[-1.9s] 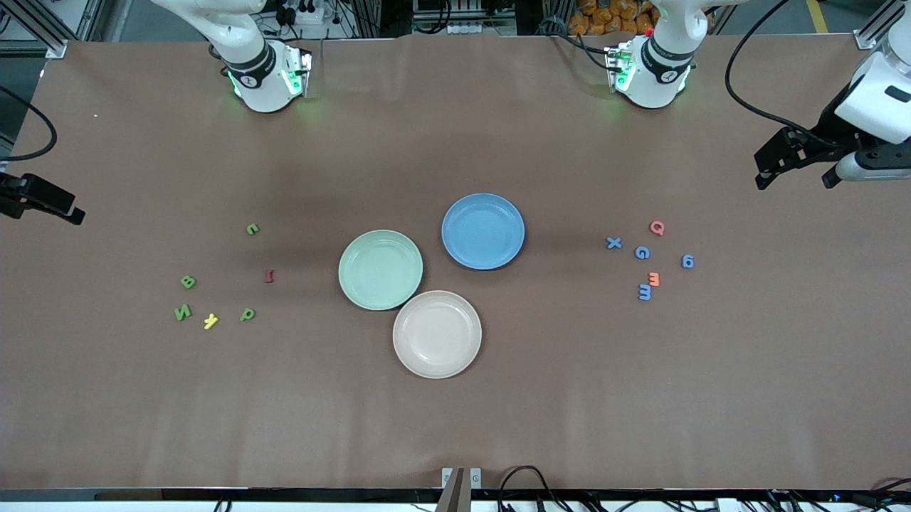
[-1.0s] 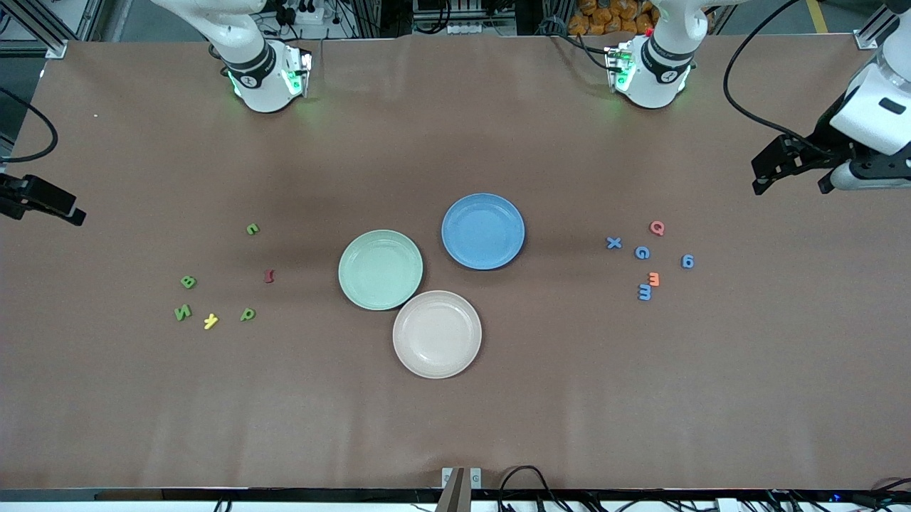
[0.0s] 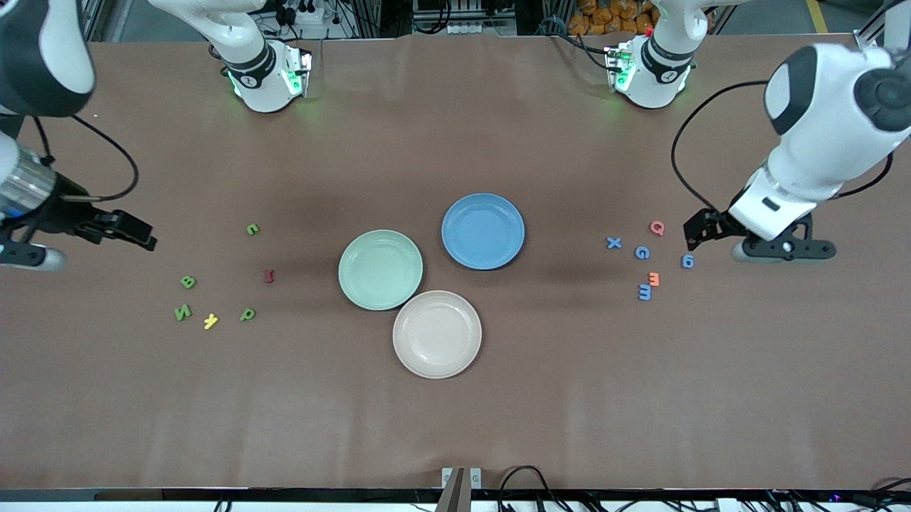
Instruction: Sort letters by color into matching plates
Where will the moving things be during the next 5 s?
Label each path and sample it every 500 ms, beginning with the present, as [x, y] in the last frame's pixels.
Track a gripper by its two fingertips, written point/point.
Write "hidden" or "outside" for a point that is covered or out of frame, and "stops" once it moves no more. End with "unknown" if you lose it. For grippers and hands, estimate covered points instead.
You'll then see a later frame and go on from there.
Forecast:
robot's left gripper: [691, 248]/[740, 249] [671, 269]/[716, 271] [655, 287]/[696, 289] [647, 292]/[683, 296] [639, 296]/[669, 299] [633, 296]/[662, 299] [632, 295]/[659, 298] [626, 293]/[651, 296] [629, 294]/[650, 297] stops
robot's right gripper: [104, 239]/[152, 245] [147, 240]/[192, 245] [194, 247]/[233, 253] [210, 235]/[247, 241] [221, 236]/[255, 243] [220, 232]/[253, 239] [225, 224]/[257, 230] [229, 221]/[261, 227] [235, 222]/[267, 228] stops

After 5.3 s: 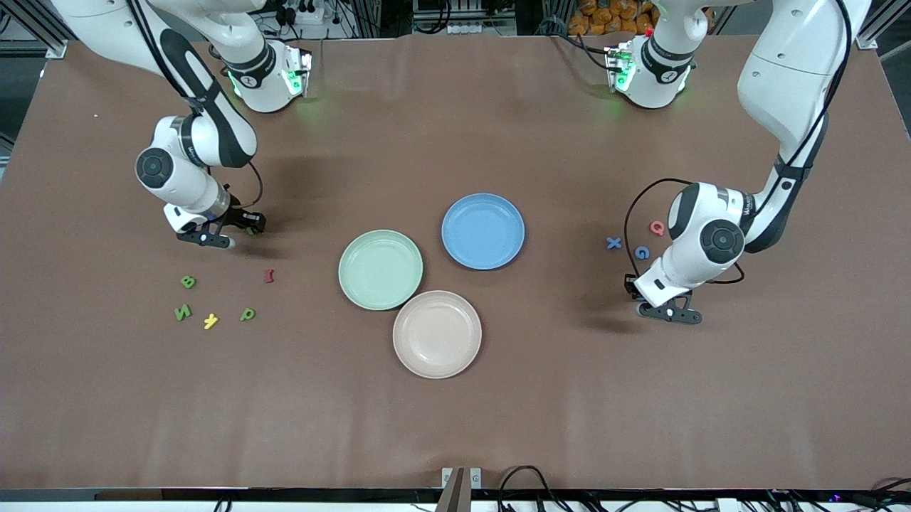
robot's left gripper: [634, 296]/[645, 297] [622, 295]/[633, 298] [608, 293]/[619, 295] [591, 285]/[602, 287] [576, 276]/[587, 277] [563, 271]/[574, 272] [558, 271]/[569, 271] [539, 263]/[550, 263] [516, 249]/[527, 248] [498, 234]/[509, 233] [485, 225]/[496, 224]
robot's right gripper: [243, 225]/[261, 228] [244, 225]/[260, 228] [245, 226]/[259, 228] [244, 226]/[260, 229] [244, 227]/[259, 229] [245, 229]/[257, 231] [245, 229]/[256, 231] [243, 236]/[254, 238] [237, 245]/[248, 247] [247, 255]/[259, 258] [279, 260]/[291, 263]

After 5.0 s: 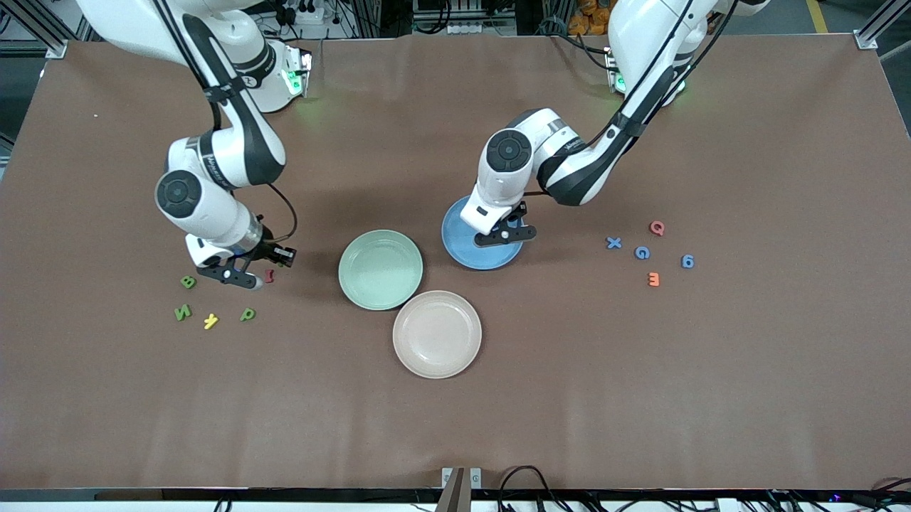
robot's left gripper: [485, 225]/[496, 224] [483, 224]/[495, 222] [475, 228]/[508, 220] [486, 237]/[521, 227] [505, 244]/[541, 235] [543, 258]/[581, 251] [563, 264]/[600, 256] [568, 265]/[605, 256] [571, 265]/[608, 257] [577, 266]/[614, 260] [585, 256]/[621, 252]
robot's right gripper: [278, 259]/[290, 263] [317, 265]/[329, 269] [356, 265]/[368, 269] [370, 261]/[385, 267] [342, 266]/[376, 278] [283, 290]/[317, 304] [236, 297]/[266, 317] [225, 302]/[253, 321] [231, 307]/[259, 325] stops

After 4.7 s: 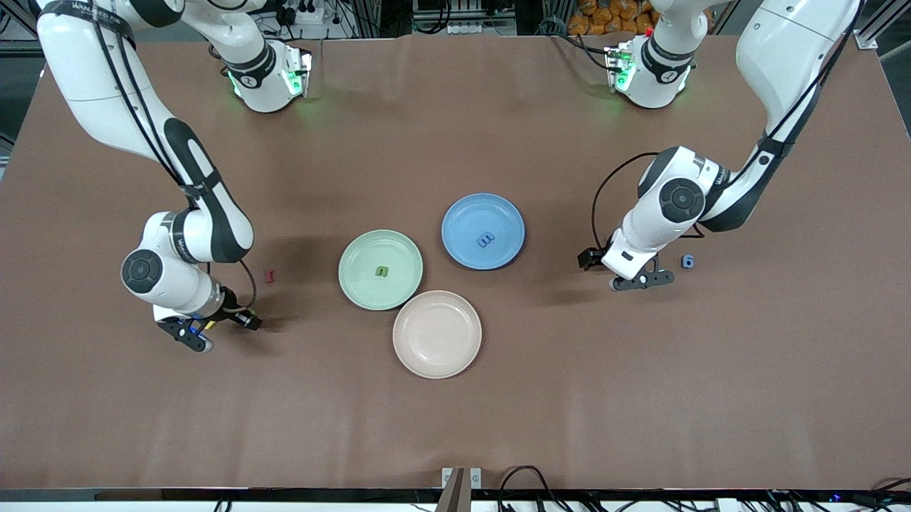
green letter P: [248, 314] [248, 314] [248, 314] [248, 314] [248, 314] [248, 314] [244, 313] hidden hidden hidden [348, 280]
robot's left gripper: [585, 267]/[621, 262] [586, 247]/[623, 245] [591, 243]/[627, 245] [589, 239]/[622, 242] [595, 240]/[627, 243] [599, 242]/[629, 245] [598, 241]/[622, 244] [599, 241]/[618, 243] [603, 243]/[615, 244] [603, 248]/[616, 249] [585, 250]/[598, 251]
robot's right gripper: [238, 311]/[258, 323] [238, 311]/[256, 322] [238, 311]/[255, 322] [239, 312]/[252, 321] [240, 313]/[251, 320] [241, 314]/[249, 319] [240, 312]/[249, 317] [234, 310]/[244, 313] [264, 301]/[275, 303] [298, 297]/[309, 298] [331, 288]/[343, 288]

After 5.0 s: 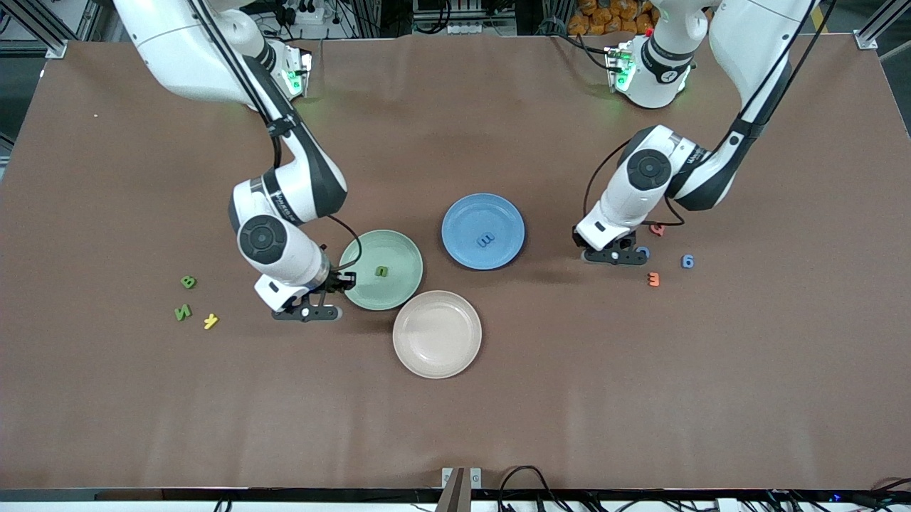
green letter P: [347, 280] [376, 275] [379, 283] stops
robot's left gripper: [586, 250]/[599, 252] [560, 243]/[574, 244] [531, 232]/[545, 233] [509, 222]/[522, 222] [499, 224]/[513, 224] [493, 227]/[514, 226] [490, 227]/[520, 224] [531, 244]/[558, 243] [564, 247]/[590, 248] [598, 250]/[623, 253] [617, 253]/[640, 256]
robot's right gripper: [330, 289]/[342, 288] [362, 277]/[373, 275] [357, 279]/[381, 275] [326, 291]/[365, 287] [267, 309]/[307, 311] [199, 322]/[240, 322] [163, 326]/[203, 313] [148, 326]/[184, 307] [151, 329]/[186, 308] [167, 324]/[201, 304] [168, 322]/[201, 301]

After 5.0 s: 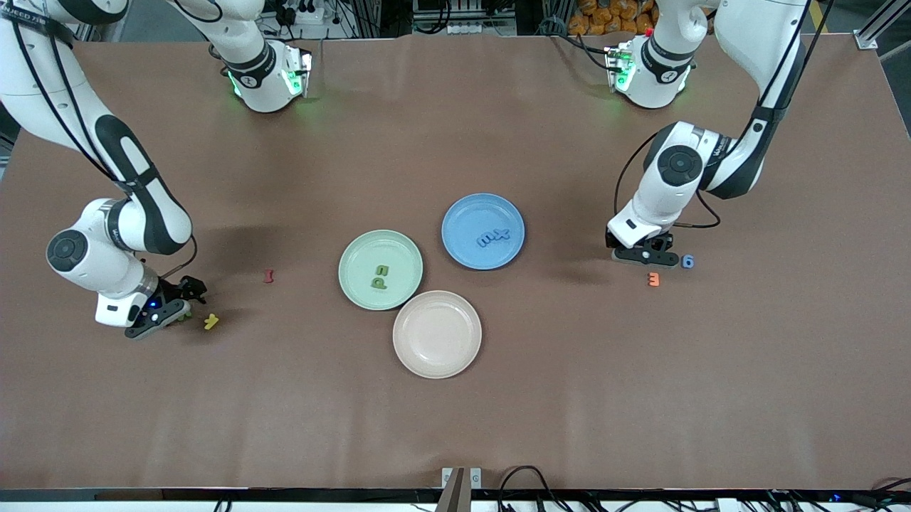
green letter N: [182, 311] [182, 311] [182, 311] [182, 311] [182, 312] [180, 315] [178, 317] [178, 317] [169, 315] [162, 311] hidden
blue letter C: hidden hidden hidden [642, 253] [642, 253] [642, 253] [642, 253] [638, 257] [612, 259] [591, 256] [565, 249]
robot's left gripper: [616, 253]/[639, 256] [627, 253]/[650, 257] [627, 252]/[649, 255] [630, 252]/[651, 255] [632, 252]/[652, 255] [635, 253]/[649, 255] [635, 254]/[649, 255] [633, 257]/[646, 259] [605, 258]/[618, 259] [585, 257]/[598, 258] [555, 249]/[568, 249]
robot's right gripper: [168, 322]/[201, 301] [161, 321]/[195, 301] [160, 323]/[193, 304] [161, 326]/[192, 308] [161, 326]/[192, 308] [165, 326]/[192, 310] [171, 324]/[184, 316] [171, 324]/[184, 316] [163, 321]/[176, 314] [162, 316]/[175, 310] [193, 313]/[206, 310]

